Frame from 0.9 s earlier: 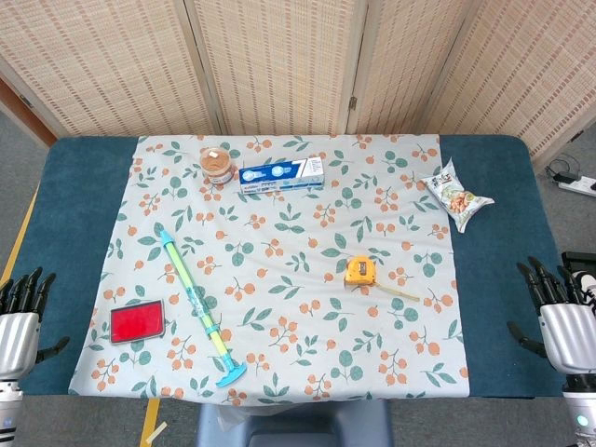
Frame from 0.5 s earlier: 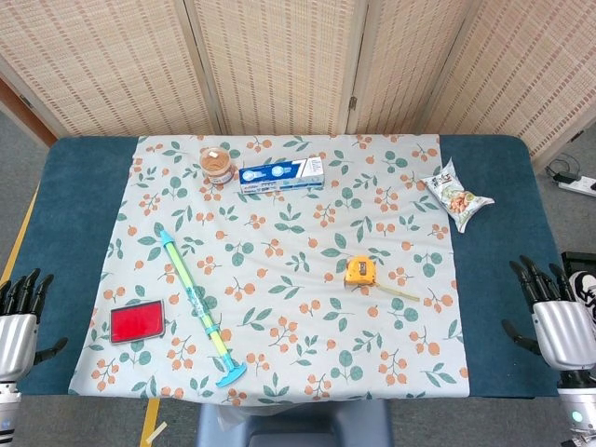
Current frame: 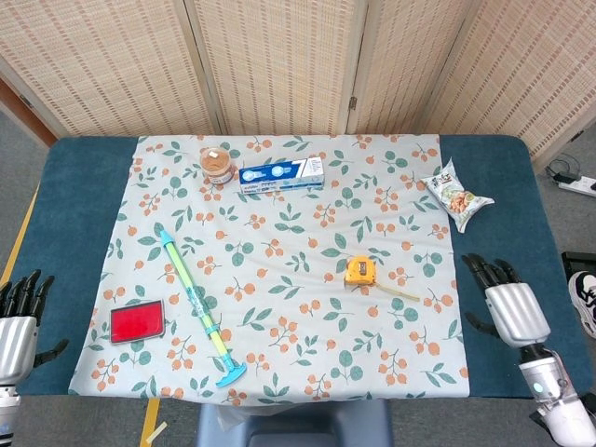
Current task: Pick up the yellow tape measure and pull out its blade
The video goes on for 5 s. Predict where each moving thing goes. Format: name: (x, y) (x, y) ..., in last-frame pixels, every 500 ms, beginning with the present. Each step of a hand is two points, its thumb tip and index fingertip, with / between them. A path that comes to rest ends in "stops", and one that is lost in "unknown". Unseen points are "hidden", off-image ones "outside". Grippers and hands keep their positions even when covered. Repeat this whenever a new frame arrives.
yellow tape measure: (360, 272) (360, 272) (360, 272) (360, 272) (361, 271) (351, 268) (321, 266) (285, 264) (266, 264) (260, 263) (257, 262)
left robot hand: (67, 341)/(53, 277) (64, 343)/(49, 278) (61, 344)/(45, 280) (58, 345)/(41, 281) (60, 343)/(42, 279) (108, 323)/(97, 258) (169, 304)/(173, 234) (215, 290)/(218, 223) (240, 282)/(243, 216) (247, 278)/(250, 213) (250, 277)/(254, 213)
right robot hand: (467, 313)/(463, 257) (410, 299)/(396, 249) (372, 290)/(353, 245) (364, 288)/(347, 250) (360, 286)/(348, 256) (348, 283)/(337, 255) (317, 282)/(308, 252) (282, 280)/(273, 250) (262, 279)/(254, 249) (256, 279)/(248, 248) (254, 278)/(246, 247)

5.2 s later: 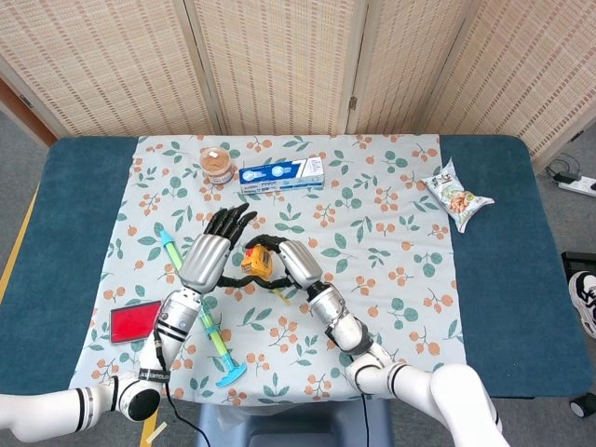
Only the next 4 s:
yellow tape measure: (257, 262) (256, 264) (261, 264) (263, 263) (264, 262) (265, 261) (266, 258) (273, 256) (289, 253)
left robot hand: (251, 277)/(256, 213) (251, 276)/(257, 212) (252, 271)/(256, 213) (253, 265)/(255, 215) (253, 264)/(259, 232) (251, 262)/(256, 242) (246, 258)/(249, 249) (241, 255)/(243, 249) (225, 244)/(227, 237)
right robot hand: (253, 277)/(246, 247) (252, 278)/(244, 249) (256, 278)/(248, 249) (258, 278)/(251, 248) (258, 277)/(252, 247) (259, 276)/(253, 246) (260, 273)/(255, 243) (267, 270)/(262, 241) (285, 268)/(278, 239)

